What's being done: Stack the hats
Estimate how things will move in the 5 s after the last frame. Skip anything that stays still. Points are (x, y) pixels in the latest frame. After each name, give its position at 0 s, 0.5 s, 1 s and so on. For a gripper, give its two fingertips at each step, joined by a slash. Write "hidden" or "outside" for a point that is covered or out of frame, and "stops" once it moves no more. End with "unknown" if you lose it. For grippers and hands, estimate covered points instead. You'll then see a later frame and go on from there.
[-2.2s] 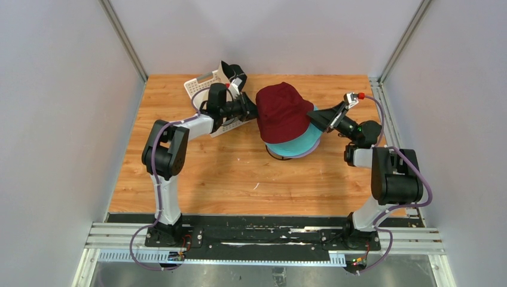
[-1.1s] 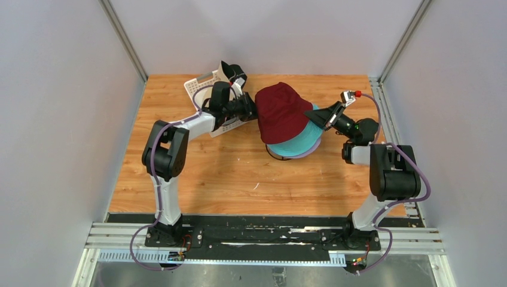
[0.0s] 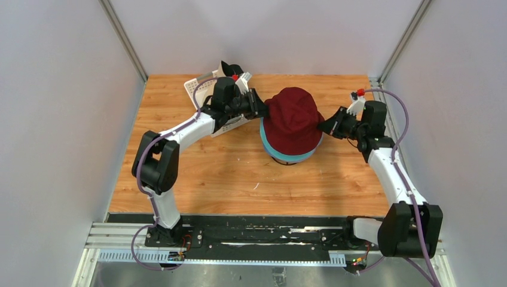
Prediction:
maroon bucket hat: (293, 121) (293, 121) (293, 120) (292, 120) (292, 121) (291, 120) (291, 117) (290, 117) (290, 115) (289, 113) (285, 111)
teal bucket hat: (291, 132) (291, 132) (290, 130) (289, 129) (289, 129) (289, 128) (288, 126) (288, 125) (288, 125) (285, 123) (280, 121)
lavender-blue bucket hat: (291, 135) (291, 134) (290, 133) (289, 132) (289, 132) (289, 131) (288, 129) (288, 128) (288, 127) (284, 125) (277, 123)
black wire hat stand: (287, 147) (288, 147) (288, 145) (288, 144) (288, 144) (288, 144) (288, 141) (288, 140) (288, 140) (286, 137) (283, 135)
robot's left gripper: (273, 114)/(274, 113) (273, 115)/(274, 115) (273, 115)/(274, 115) (271, 119)/(271, 119) (270, 122)/(270, 122) (269, 123)/(270, 123) (269, 120)/(270, 120) (269, 119)/(270, 118) (269, 122)/(270, 121) (271, 128)/(272, 127) (273, 168)/(275, 168)
robot's right gripper: (318, 126)/(318, 126) (317, 124)/(318, 124) (318, 123)/(318, 123) (316, 125)/(317, 125) (316, 124)/(317, 124) (315, 124)/(316, 124) (314, 123)/(315, 123) (313, 122)/(314, 123) (314, 119)/(314, 119) (312, 111)/(312, 111) (308, 113)/(308, 113)

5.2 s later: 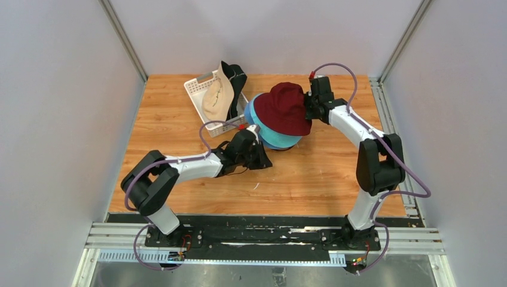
robot's left gripper: (270, 164)/(272, 164) (262, 160)/(264, 159) (241, 141)/(245, 140) (242, 119)/(247, 118) (250, 92)/(255, 91) (261, 90)/(265, 89) (259, 106)/(263, 106) (274, 128)/(277, 128) (251, 120)/(256, 119) (245, 113)/(252, 113) (253, 103)/(260, 103)
robot's right gripper: (308, 115)/(309, 115) (313, 113)/(327, 113) (323, 114)/(338, 114) (309, 125)/(324, 123) (289, 133)/(303, 128) (283, 137)/(296, 132) (283, 132)/(297, 128) (293, 119)/(307, 116) (321, 109)/(335, 110) (308, 124)/(319, 125) (305, 120)/(315, 121)

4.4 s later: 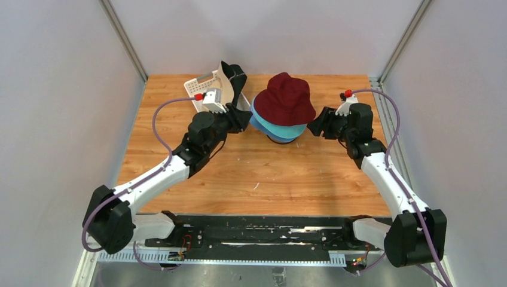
maroon bucket hat: (285, 100) (285, 100) (285, 100) (285, 100) (285, 100) (288, 99) (290, 101) (291, 104) (291, 107) (290, 110) (289, 112)
robot's left gripper: (244, 112)/(251, 111) (253, 103)/(260, 103) (252, 102)/(259, 101) (248, 98)/(254, 97) (257, 97)/(262, 96) (264, 101)/(268, 101) (264, 107)/(268, 106) (265, 109)/(269, 108) (265, 118)/(269, 118) (267, 121)/(271, 120) (268, 122)/(271, 121)
robot's right gripper: (308, 125)/(320, 126) (305, 121)/(315, 122) (307, 120)/(316, 122) (306, 120)/(309, 124) (305, 115)/(304, 119) (306, 113)/(305, 116) (309, 112)/(309, 114) (309, 119)/(309, 119) (311, 123)/(311, 123) (308, 128)/(309, 128) (308, 132)/(308, 133)

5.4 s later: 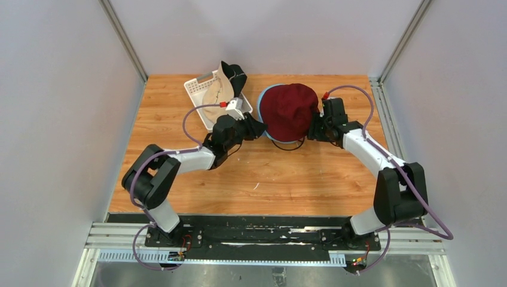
maroon bucket hat: (289, 112) (289, 112) (292, 111) (295, 105) (297, 103) (300, 102) (300, 102) (300, 102) (297, 104) stops
teal bucket hat: (288, 113) (288, 113) (289, 112) (293, 107) (296, 105) (298, 104) (299, 104) (298, 104) stops
lavender-blue bucket hat: (286, 114) (286, 114) (288, 114) (291, 108) stops
black wire hat stand: (288, 133) (288, 133) (289, 132) (291, 127) (293, 124) (294, 123) (295, 123) (294, 122) (291, 124) stops
robot's left gripper: (263, 125)/(267, 125) (252, 112)/(257, 112) (265, 104)/(270, 104) (273, 93)/(278, 93) (280, 84)/(285, 83) (257, 91)/(262, 90) (243, 93)/(249, 93) (242, 102)/(247, 101) (235, 98)/(240, 97) (226, 93)/(233, 93) (226, 103)/(232, 103)
robot's right gripper: (309, 135)/(320, 137) (323, 126)/(337, 128) (323, 116)/(337, 117) (317, 115)/(330, 116) (310, 118)/(323, 119) (327, 101)/(341, 103) (340, 93)/(353, 95) (329, 95)/(340, 97) (322, 104)/(333, 106) (337, 90)/(349, 92) (336, 93)/(349, 95)

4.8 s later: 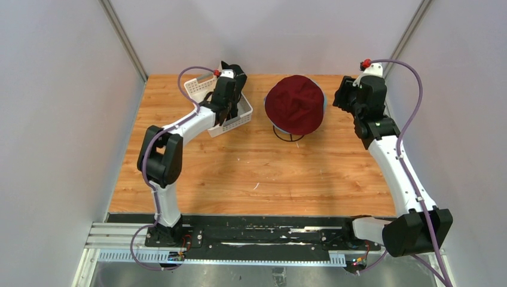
beige bucket hat: (219, 94) (219, 94) (219, 94) (219, 94) (218, 91) (217, 90) (230, 83) (243, 76) (252, 70) (251, 61) (245, 34)
robot's left gripper: (227, 104)/(233, 104) (225, 104)/(230, 104) (223, 105)/(227, 105) (221, 104)/(226, 104) (220, 101)/(224, 101) (215, 102)/(215, 102) (223, 69)/(223, 69) (231, 47)/(231, 47) (256, 27)/(256, 27) (251, 23)/(251, 23) (237, 6)/(237, 6)
robot's right gripper: (337, 93)/(350, 95) (336, 93)/(348, 95) (335, 93)/(348, 95) (333, 93)/(346, 95) (333, 93)/(346, 95) (332, 94)/(344, 95) (317, 93)/(329, 93) (307, 91)/(319, 90) (317, 89)/(329, 87) stops

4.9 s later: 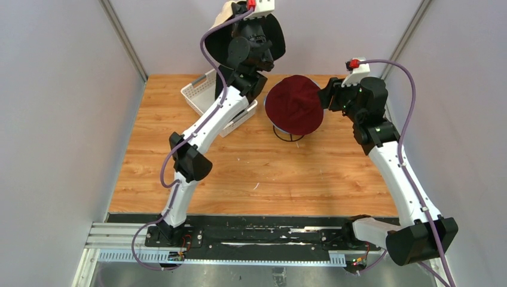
beige bucket hat: (245, 33) (244, 42) (242, 50) (242, 47) (244, 46) (245, 46) (246, 45) (264, 44) (285, 45) (299, 60) (305, 72)
robot's left gripper: (235, 3)/(235, 3) (255, 24)/(255, 24) (241, 22)/(241, 22) (240, 15)/(240, 15) (241, 13)/(241, 13) (242, 13)/(242, 13) (245, 14)/(245, 14) (255, 15)/(255, 15) (284, 31)/(284, 31) (295, 63)/(295, 63) (291, 83)/(291, 83)
robot's right gripper: (319, 92)/(330, 90) (318, 93)/(329, 92) (313, 94)/(324, 92) (299, 85)/(309, 82) (288, 75)/(297, 70) (274, 72)/(282, 66) (276, 64)/(276, 64) (291, 48)/(292, 48) (325, 46)/(325, 45) (333, 74)/(333, 74) (331, 89)/(332, 89)

